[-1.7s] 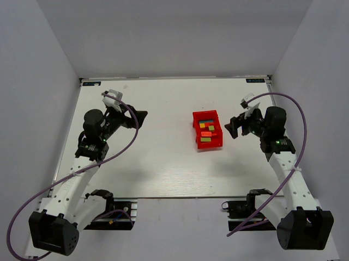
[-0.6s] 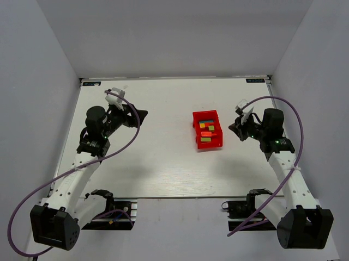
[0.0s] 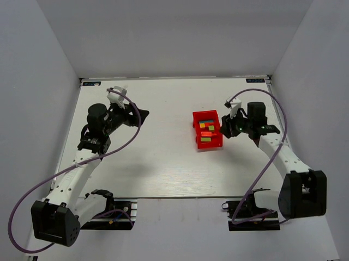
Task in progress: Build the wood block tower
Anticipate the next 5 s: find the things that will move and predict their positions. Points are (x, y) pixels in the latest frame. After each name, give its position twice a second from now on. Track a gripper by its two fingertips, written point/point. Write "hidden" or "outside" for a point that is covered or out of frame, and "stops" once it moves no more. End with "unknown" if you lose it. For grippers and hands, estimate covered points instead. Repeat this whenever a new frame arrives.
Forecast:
red plastic bin: (208, 130) (208, 130) (208, 130) (209, 126) (215, 114) (216, 113) (213, 115) (214, 113) (222, 103) (236, 91) (235, 117)
long red block: (209, 134) (209, 134) (209, 134) (210, 130) hidden hidden hidden (167, 172) (159, 183) stops
long teal block: (206, 121) (206, 121) (205, 122) (203, 118) hidden hidden hidden (187, 125) stops
small red cube: (207, 125) (207, 125) (206, 127) (206, 124) hidden hidden hidden (172, 140) stops
small green cube: (212, 128) (212, 128) (211, 128) (210, 128) hidden hidden hidden (153, 159) (146, 161) stops
green rectangular block: (206, 140) (206, 140) (207, 140) (212, 136) hidden hidden hidden (194, 147) (193, 150) stops
robot's left gripper: (136, 106)/(148, 111) (137, 107)/(150, 112) (137, 108)/(150, 112) (138, 109)/(150, 113) (140, 111)/(151, 114) stops
robot's right gripper: (219, 130)/(226, 125) (215, 128)/(225, 123) (216, 125)/(216, 125) (218, 118)/(219, 117) (220, 105)/(221, 104) (217, 108)/(217, 107) (209, 112)/(209, 111) (209, 111)/(209, 110) (218, 102)/(218, 101) (239, 86)/(240, 85) (244, 111)/(246, 111)

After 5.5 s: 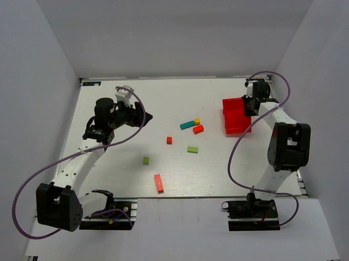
robot's left gripper: (141, 112)/(152, 116) (142, 112)/(152, 116) (150, 120)/(150, 120) (153, 135)/(162, 139) (145, 157)/(155, 160) (155, 174)/(167, 176) (155, 175)/(168, 174) (154, 177)/(166, 175) (152, 180)/(164, 178) (154, 181)/(164, 179) (157, 181)/(163, 180)
robot's right gripper: (247, 114)/(249, 114) (240, 117)/(256, 115) (245, 101)/(260, 97) (218, 120)/(221, 118) (215, 124)/(219, 121) (217, 123)/(222, 119) stops

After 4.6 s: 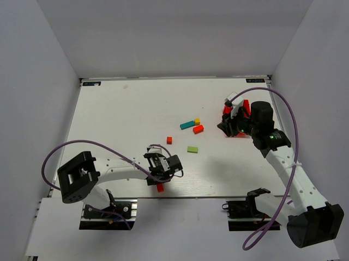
long red block: (159, 183) (160, 183) (179, 153) (175, 144) (170, 135) (166, 126) (167, 128) (169, 130) stops
robot's left gripper: (154, 181)/(164, 179) (158, 181)/(163, 180) (176, 147)/(181, 149) (168, 116)/(172, 119) (169, 115)/(172, 119) (168, 122)/(169, 126) (168, 124)/(168, 129) (172, 128)/(172, 132) (172, 128)/(172, 132) (171, 123)/(171, 136) (172, 117)/(172, 132)

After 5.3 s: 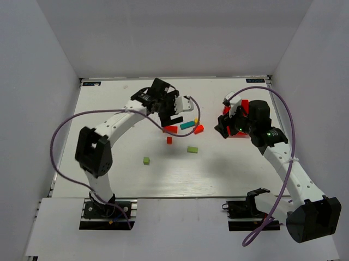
robot's left gripper: (171, 106)/(174, 123) (151, 113)/(164, 123) (140, 121)/(156, 131) (142, 125)/(158, 135) stops
robot's right gripper: (215, 127)/(225, 118) (209, 126)/(212, 123) (198, 124)/(199, 117) (197, 128)/(196, 120) (181, 127)/(181, 117) (183, 130)/(183, 120) (184, 127)/(185, 119) (186, 126)/(186, 122) (186, 131)/(186, 127) stops

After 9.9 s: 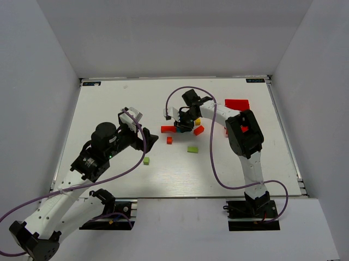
short red block: (199, 130) (199, 130) (199, 130) (199, 130) (199, 130) (199, 130) (199, 130) (199, 130) (191, 127) (184, 128) (184, 129)
robot's right gripper: (181, 132)/(181, 128) (181, 137)/(181, 124) (183, 138)/(182, 124) (192, 119)/(193, 113) (202, 127)/(200, 121) (202, 133)/(199, 125) (200, 134)/(197, 126) (199, 132)/(199, 129) (192, 128)/(191, 124) (185, 131)/(184, 126) (184, 130)/(184, 125)

